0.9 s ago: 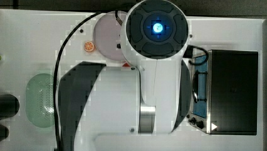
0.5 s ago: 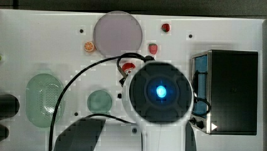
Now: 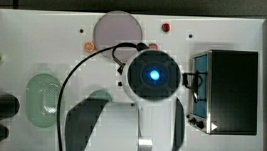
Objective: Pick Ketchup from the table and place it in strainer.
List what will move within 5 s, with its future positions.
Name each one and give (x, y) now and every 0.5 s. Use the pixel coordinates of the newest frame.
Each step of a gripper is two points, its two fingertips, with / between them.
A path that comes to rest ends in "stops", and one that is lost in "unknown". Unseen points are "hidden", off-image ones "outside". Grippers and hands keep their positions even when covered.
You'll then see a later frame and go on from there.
red ketchup bottle: hidden (131, 80) (131, 80) (131, 80) (132, 79) (129, 76) (118, 72) (87, 70) (49, 86) (41, 95) (48, 96)
gripper: (149, 95)/(128, 76) (149, 86)/(128, 82) (143, 80)/(124, 81) (141, 80)/(124, 82) (139, 86)/(127, 87) (139, 84)/(126, 85) (130, 79)/(114, 82) (89, 82)/(72, 84) (48, 99)/(33, 99) (40, 108)/(25, 107) (52, 101)/(31, 98)

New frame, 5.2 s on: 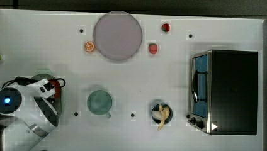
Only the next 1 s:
gripper: (53, 100)/(32, 96) (62, 93)/(39, 86) (96, 84)/(74, 66)

